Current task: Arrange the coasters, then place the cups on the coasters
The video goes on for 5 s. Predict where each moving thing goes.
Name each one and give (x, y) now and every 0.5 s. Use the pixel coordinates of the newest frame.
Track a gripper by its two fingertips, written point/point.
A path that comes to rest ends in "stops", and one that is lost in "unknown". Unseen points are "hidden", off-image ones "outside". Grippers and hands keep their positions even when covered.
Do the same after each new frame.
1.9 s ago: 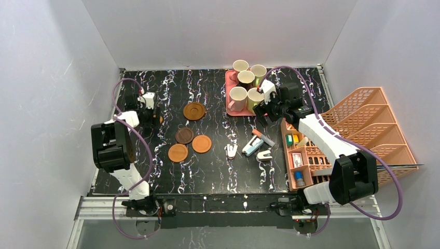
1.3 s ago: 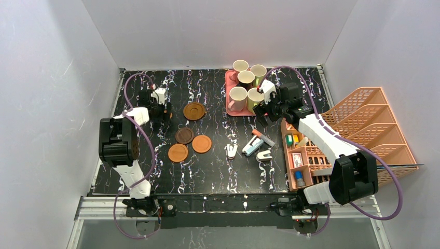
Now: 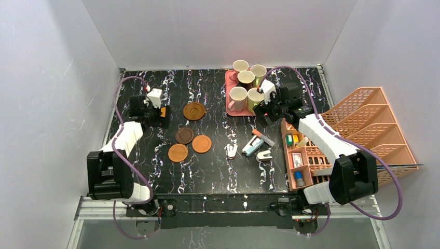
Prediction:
light wooden coaster: (178, 153) (178, 153) (178, 153) (178, 153) (168, 148) (148, 142) (144, 142) (144, 142) hidden hidden (144, 142)
robot's left gripper: (154, 119)/(171, 122) (165, 133)/(180, 142) (159, 146)/(174, 155) (159, 143)/(174, 152) (149, 135)/(166, 143) (120, 137)/(139, 141) (120, 135)/(140, 139) (147, 120)/(166, 126) (170, 119)/(186, 129) (163, 127)/(179, 137) (159, 135)/(175, 145)

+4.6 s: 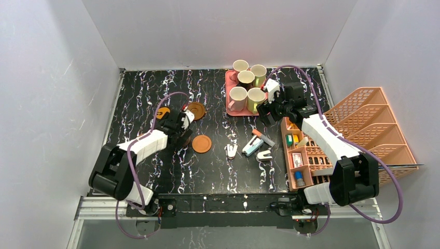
robot's left gripper: (161, 131)/(176, 141) (161, 132)/(176, 142) (165, 115)/(182, 125) (161, 127)/(177, 137) (157, 125)/(172, 135) (163, 118)/(179, 128) (181, 119)/(196, 131) (180, 124)/(194, 137) (178, 125)/(192, 139) stops

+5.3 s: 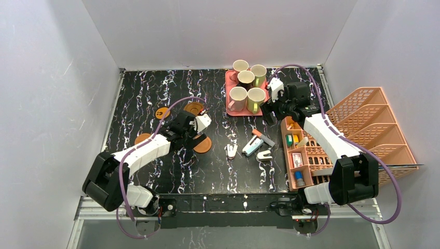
light wooden coaster: (201, 144) (201, 144) (201, 144) (201, 144) (201, 144) (201, 144) (202, 144) (203, 144) (206, 144) (208, 144) (211, 143)
robot's left gripper: (179, 127)/(192, 141) (180, 127)/(193, 141) (182, 125)/(195, 139) (186, 126)/(198, 141) (195, 124)/(206, 139) (199, 126)/(209, 141) (201, 127)/(211, 143) (202, 128)/(211, 144) (208, 128)/(217, 144) (209, 129)/(218, 145) (212, 128)/(221, 143)

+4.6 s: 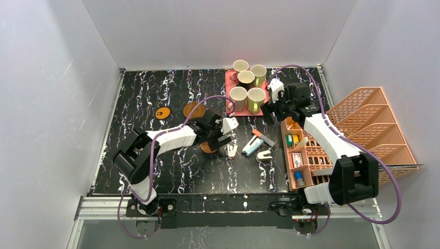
robot's left gripper: (210, 128)/(219, 144) (213, 127)/(222, 143) (213, 127)/(223, 142) (206, 115)/(218, 130) (152, 114)/(171, 122) (145, 122)/(164, 126) (150, 127)/(168, 131) (150, 125)/(169, 129) (153, 125)/(171, 130) stops
robot's right gripper: (263, 118)/(278, 108) (263, 118)/(278, 108) (263, 118)/(278, 107) (263, 118)/(278, 107) (263, 118)/(278, 107) (264, 118)/(278, 107) (264, 118)/(278, 107) (259, 108)/(276, 101) (256, 104)/(271, 96) (256, 105)/(272, 100) (254, 97)/(270, 91)

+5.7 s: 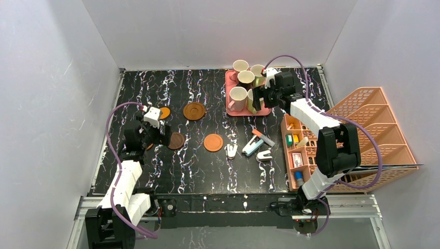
robot's right gripper: (253, 104)/(269, 99) (254, 106)/(270, 101) (253, 109)/(269, 104) (254, 109)/(268, 104) (257, 108)/(266, 104) (260, 106)/(262, 105) (261, 108)/(263, 107) (261, 109)/(264, 108) (261, 109)/(264, 108) (261, 108)/(264, 107) (262, 104)/(265, 103)

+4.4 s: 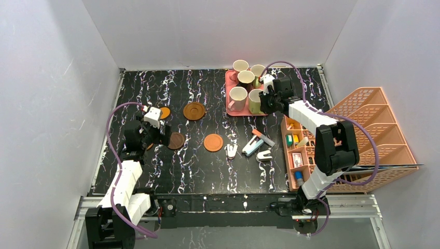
light green mug: (256, 101) (257, 99) (258, 97) (258, 95) (257, 94) (256, 94) (254, 94) (250, 96) (241, 100) (226, 98) (210, 94)
robot's left gripper: (154, 126)/(172, 131) (154, 126)/(172, 131) (154, 126)/(172, 131) (154, 126)/(172, 131) (154, 126)/(172, 131) (154, 126)/(172, 131) (154, 126)/(172, 132) (154, 126)/(172, 131) (154, 126)/(172, 131) (154, 128)/(171, 132) (147, 120)/(166, 124)
robot's right gripper: (261, 109)/(264, 107) (262, 105)/(265, 103) (263, 106)/(265, 105) (264, 104)/(267, 103) (264, 103)/(267, 102) (263, 102)/(265, 101) (261, 103)/(263, 102) (256, 105)/(258, 103) (251, 110)/(252, 108) (239, 117)/(240, 115) (213, 101)/(215, 99)

